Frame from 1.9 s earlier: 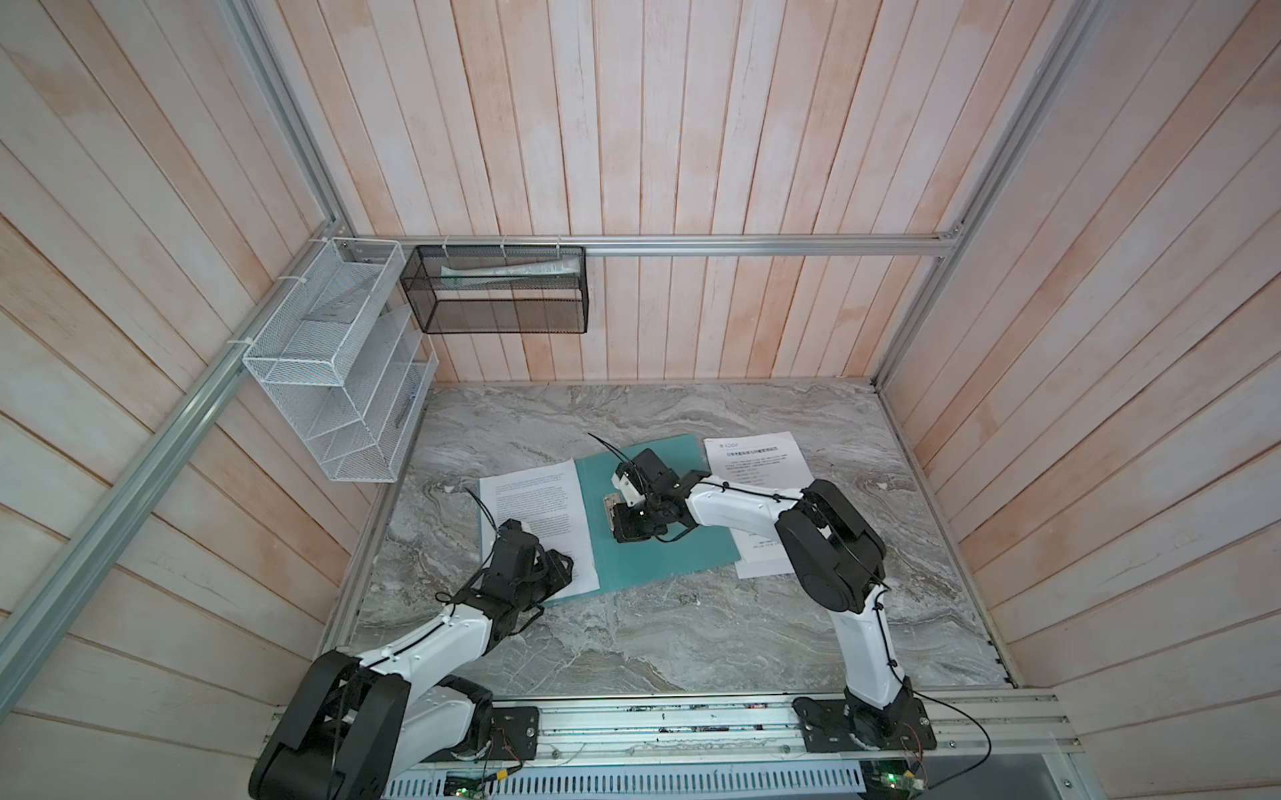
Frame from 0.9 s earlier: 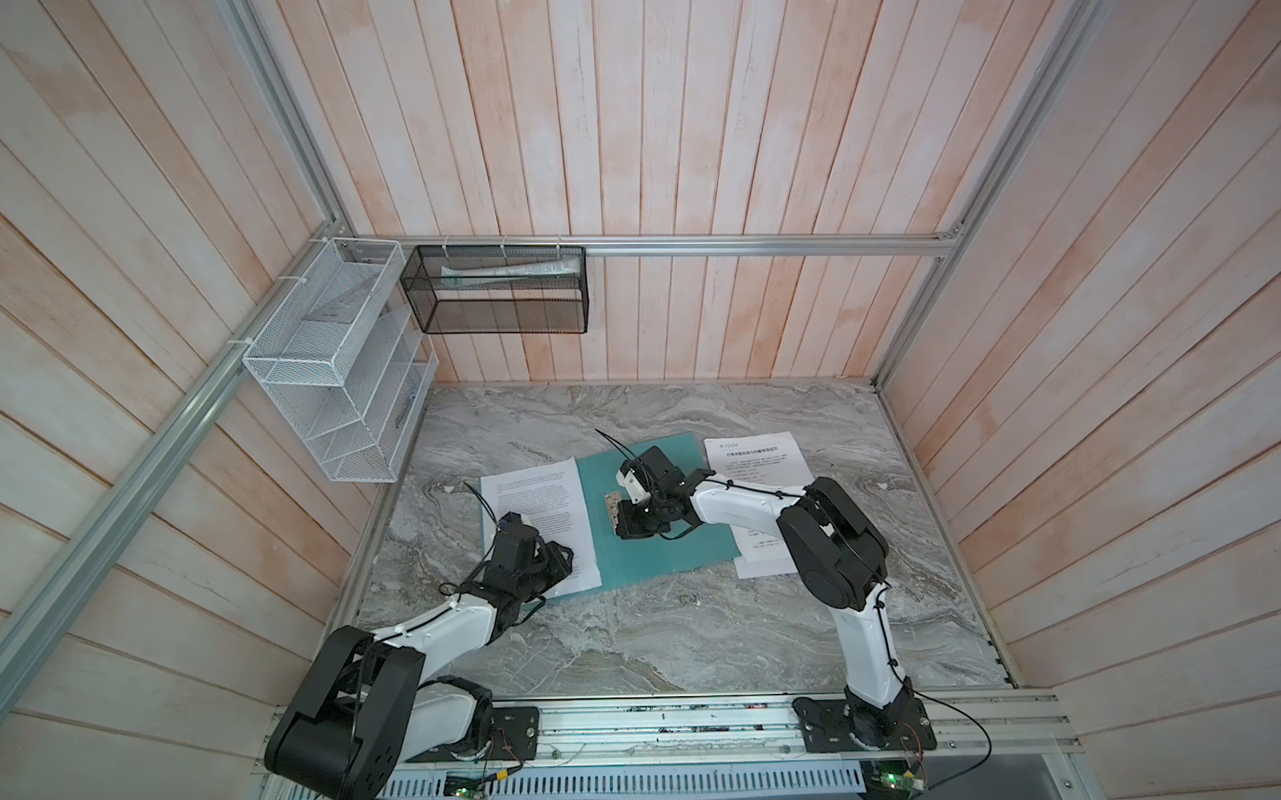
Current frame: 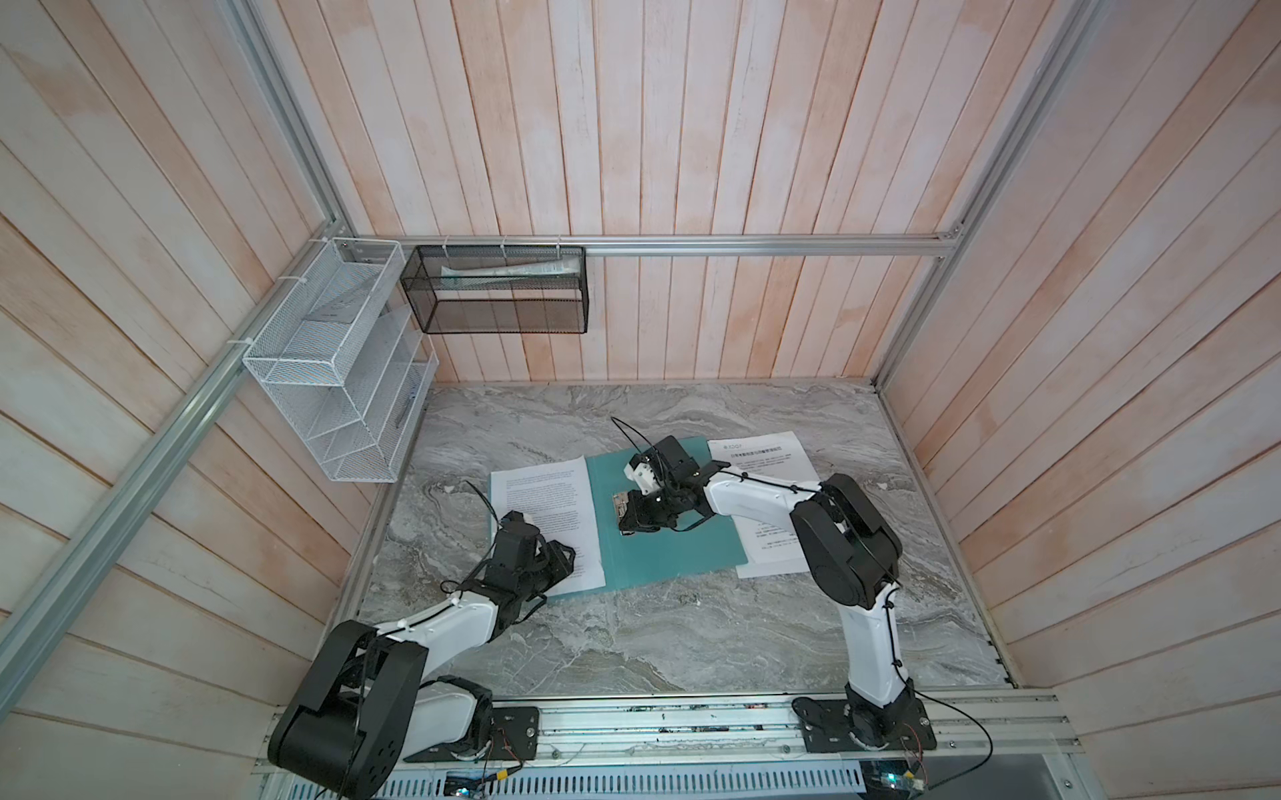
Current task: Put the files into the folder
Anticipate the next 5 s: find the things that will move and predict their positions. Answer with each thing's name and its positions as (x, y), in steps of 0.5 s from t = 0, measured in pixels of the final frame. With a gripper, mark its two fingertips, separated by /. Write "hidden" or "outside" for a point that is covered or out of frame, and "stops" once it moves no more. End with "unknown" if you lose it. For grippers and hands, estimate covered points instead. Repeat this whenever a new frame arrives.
robot's left gripper: (558, 563)/(573, 553) (558, 564)/(573, 553) (556, 565)/(573, 555) (556, 542)/(580, 532) (555, 530)/(582, 520) (560, 523)/(587, 514) (569, 526)/(596, 518) (577, 526)/(604, 519) (649, 499)/(679, 496) (700, 499)/(729, 499) (714, 510)/(740, 509)
robot's right gripper: (620, 527)/(620, 527) (613, 505)/(622, 509) (631, 533)/(631, 533) (604, 473)/(604, 473) (622, 411)/(644, 411) (652, 423)/(673, 421) (657, 445)/(677, 442) (663, 460)/(685, 456) (790, 453)/(823, 465) (815, 478)/(841, 496) (813, 478)/(827, 494)

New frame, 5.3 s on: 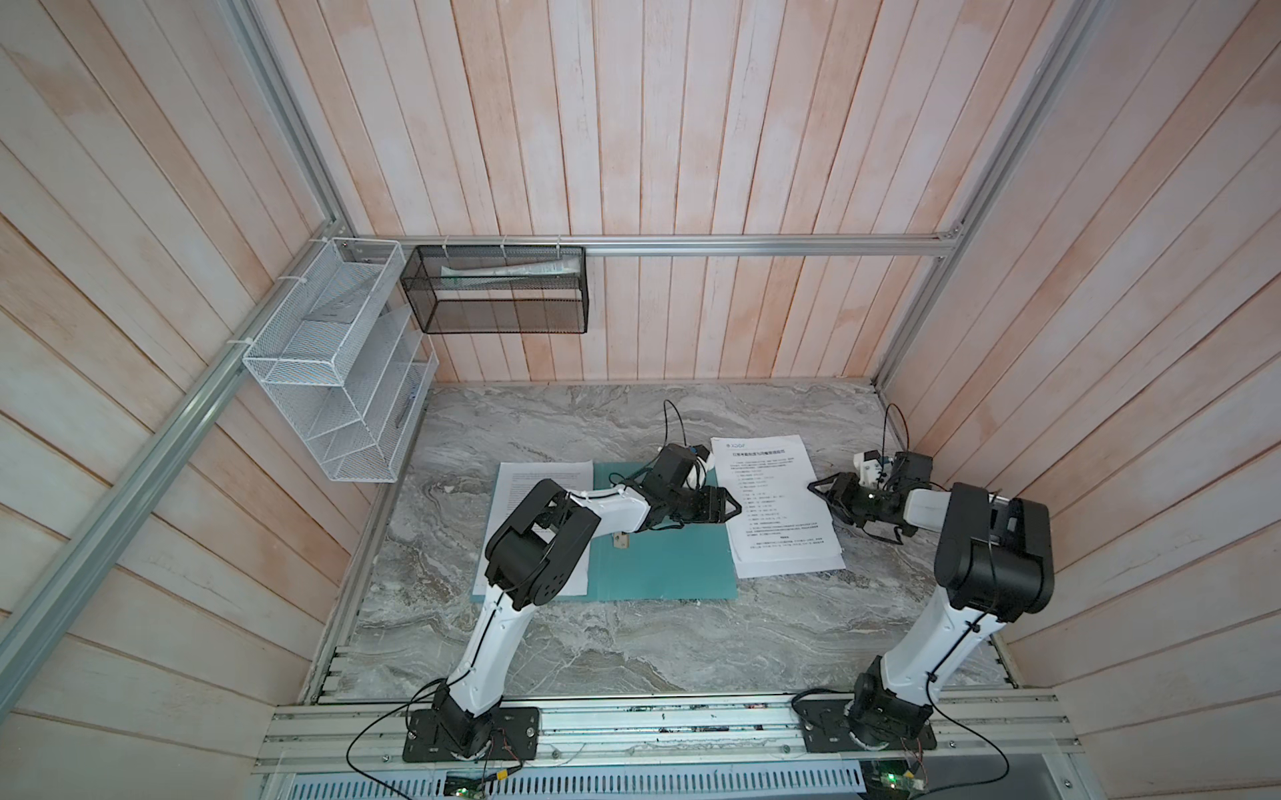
robot's left gripper: (717, 511)/(741, 510) (719, 511)/(742, 510) (719, 512)/(742, 511) (721, 508)/(745, 507) (736, 491)/(759, 489) stops
robot's right gripper: (809, 486)/(818, 498) (808, 490)/(818, 504) (824, 517)/(840, 534) (818, 539)/(831, 556) (816, 551)/(828, 569) (814, 549)/(826, 566) (815, 545)/(824, 563) (834, 547)/(843, 567) (827, 545)/(833, 564) (823, 536)/(827, 554) (815, 531)/(817, 542)

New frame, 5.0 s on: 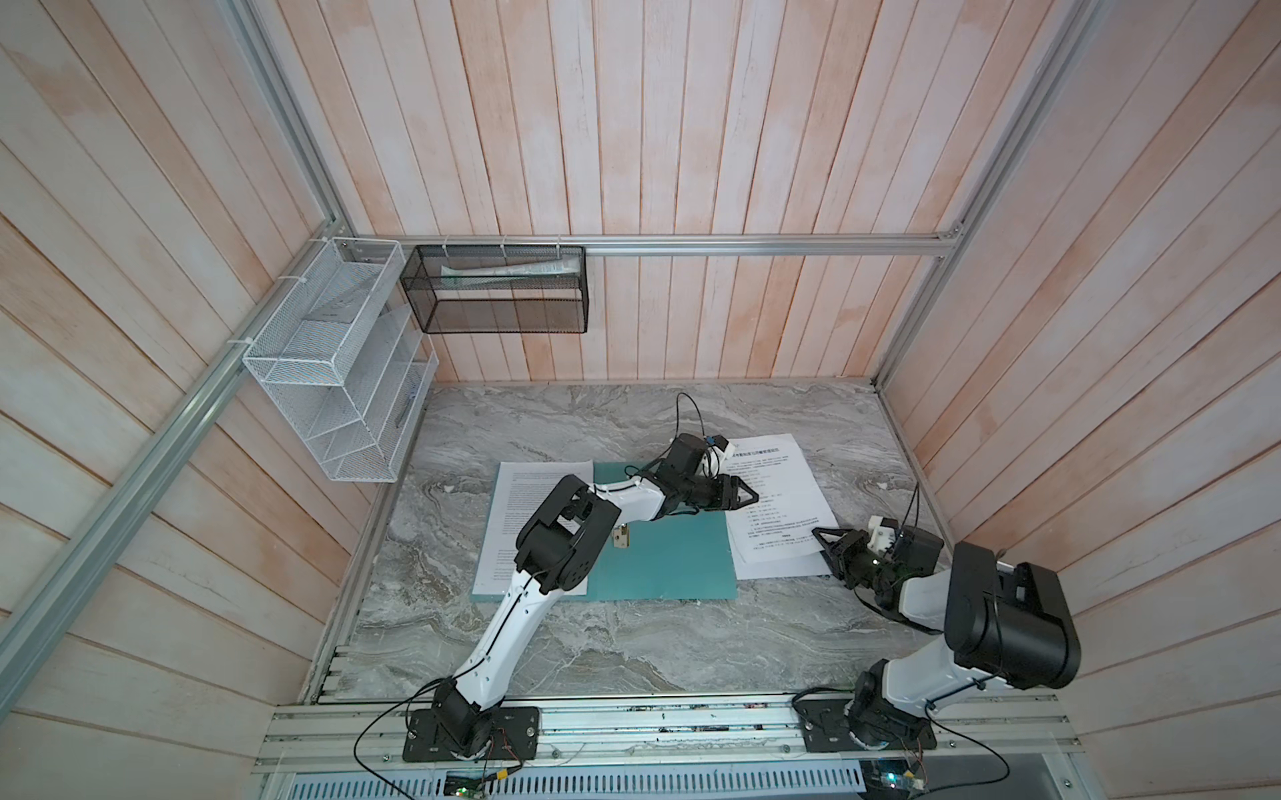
white document with bold title: (773, 502) (772, 494) (747, 490) (710, 502) (694, 516) (683, 512) stops
robot's left gripper: (741, 500)/(758, 499) (735, 496)/(755, 495) (719, 440)/(745, 438) (655, 488)/(683, 483) (636, 492)/(663, 486) (631, 500)/(658, 493) (629, 505)/(657, 499) stops
robot's right gripper: (815, 531)/(817, 542) (811, 524)/(811, 524) (813, 491)/(813, 491) (753, 523)/(753, 523) (734, 555)/(734, 556) (711, 550)/(711, 550) (701, 547)/(702, 554) (731, 532)/(744, 550) (731, 507)/(741, 514) (724, 499)/(734, 506) (721, 509)/(730, 517)

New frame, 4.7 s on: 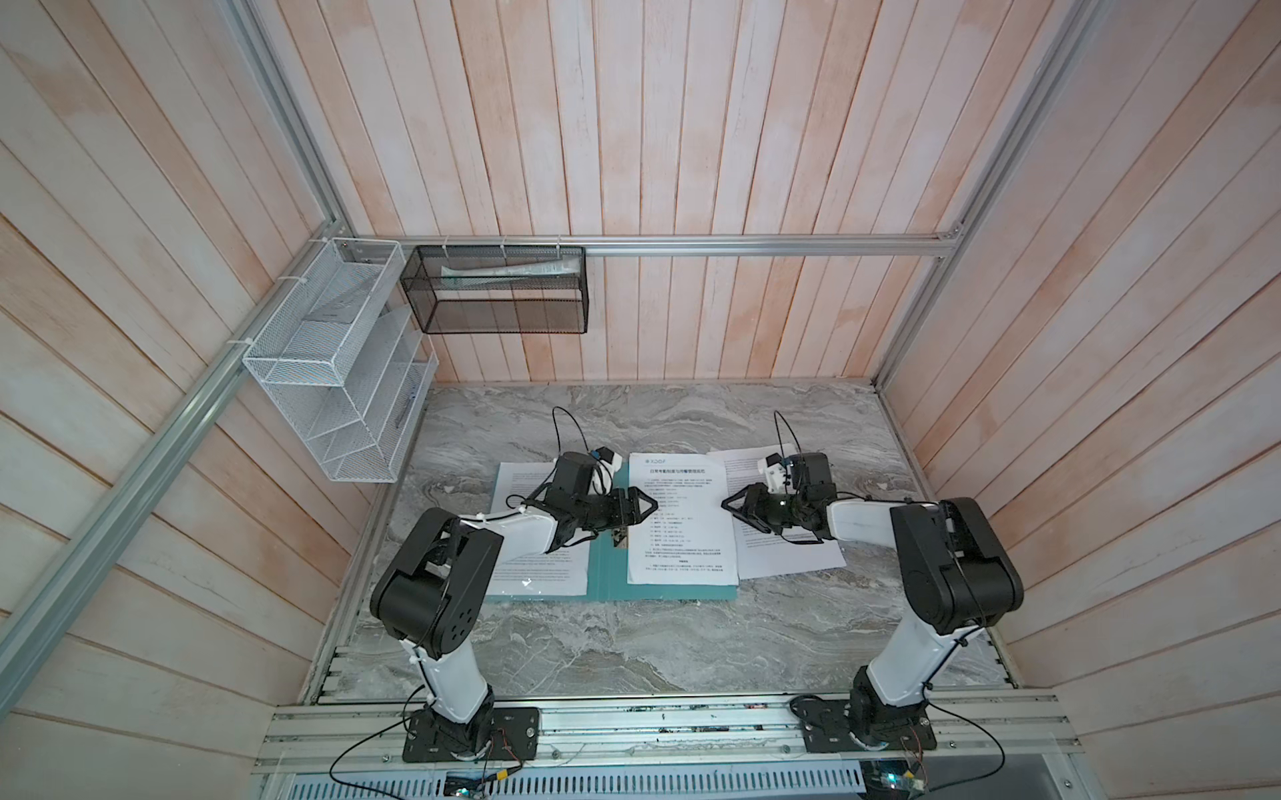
white document with bold title: (680, 518) (678, 518) (676, 518) (675, 516) (679, 502) (685, 491) (668, 490) (668, 506) (670, 523) stops
robot's left gripper: (631, 511)/(657, 505) (631, 514)/(656, 508) (632, 515)/(657, 509) (634, 514)/(658, 508) (632, 496)/(656, 491) (600, 480)/(623, 472) (593, 490)/(616, 481) (592, 495)/(615, 485) stops
robot's right gripper: (723, 504)/(733, 511) (718, 511)/(725, 519) (714, 509)/(718, 515) (705, 512)/(705, 512) (705, 486)/(705, 486) (703, 474)/(703, 474) (689, 470)/(689, 471) (698, 509)/(698, 509) (705, 520)/(705, 520) stops

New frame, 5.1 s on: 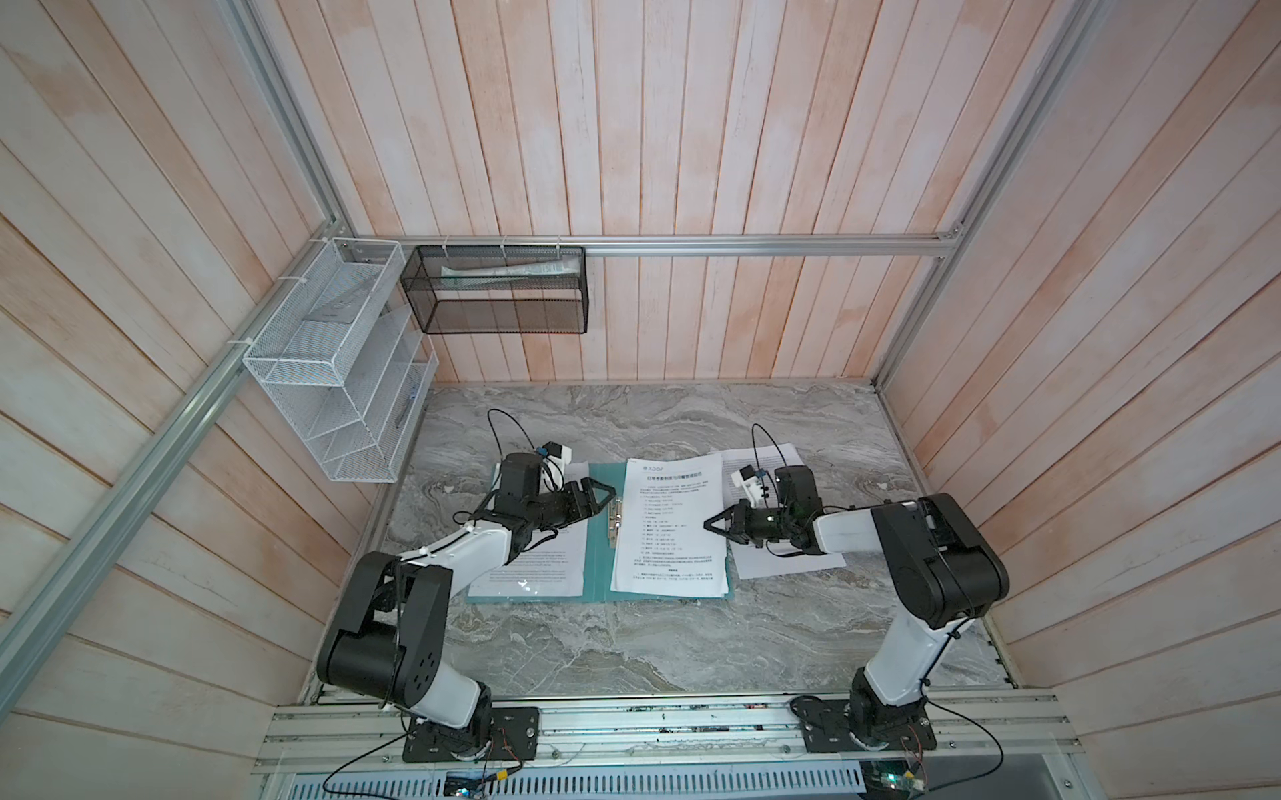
robot's left gripper: (592, 502)/(615, 492) (592, 504)/(615, 494) (592, 506)/(615, 496) (592, 506)/(616, 496) (593, 507)/(616, 497) (594, 508)/(618, 498) (599, 509)/(623, 500) (647, 491)/(674, 490) (642, 508)/(669, 509) (633, 520)/(660, 523) (625, 519)/(653, 521)
robot's right gripper: (705, 525)/(705, 525) (698, 519)/(698, 519) (702, 526)/(702, 526) (693, 518)/(698, 520) (682, 516)/(706, 521) (687, 517)/(715, 520) (703, 512)/(734, 514) (773, 454)/(798, 462) (825, 471)/(848, 484) (814, 494)/(833, 506) (800, 494)/(809, 504)

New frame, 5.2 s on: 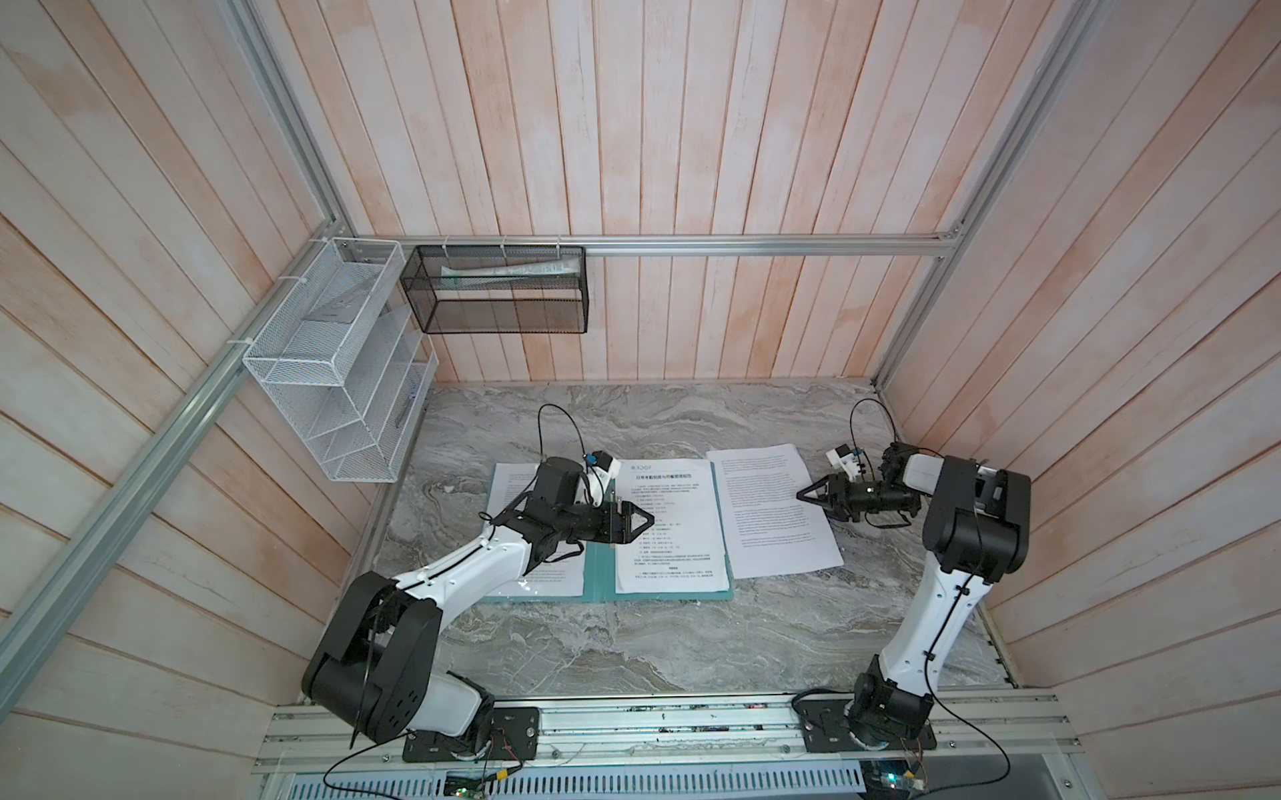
white sheet with dense text: (771, 510) (771, 509) (777, 495) (784, 478) (759, 470) (717, 471) (700, 487) (691, 508) (678, 511) stops
robot's left gripper: (626, 519)/(653, 521) (624, 519)/(652, 520) (624, 519)/(651, 520) (620, 507)/(648, 506) (608, 505)/(636, 502) (579, 508)/(615, 500) (560, 508)/(597, 498) (558, 514)/(595, 504) stops
robot's right gripper: (797, 497)/(804, 505) (793, 506)/(793, 506) (796, 481)/(796, 481) (809, 451)/(809, 451) (784, 439)/(784, 439) (733, 448)/(733, 448) (722, 475)/(722, 476) (714, 498)/(714, 498) (703, 500)/(703, 500) (701, 514)/(701, 514) (716, 509)/(716, 509)

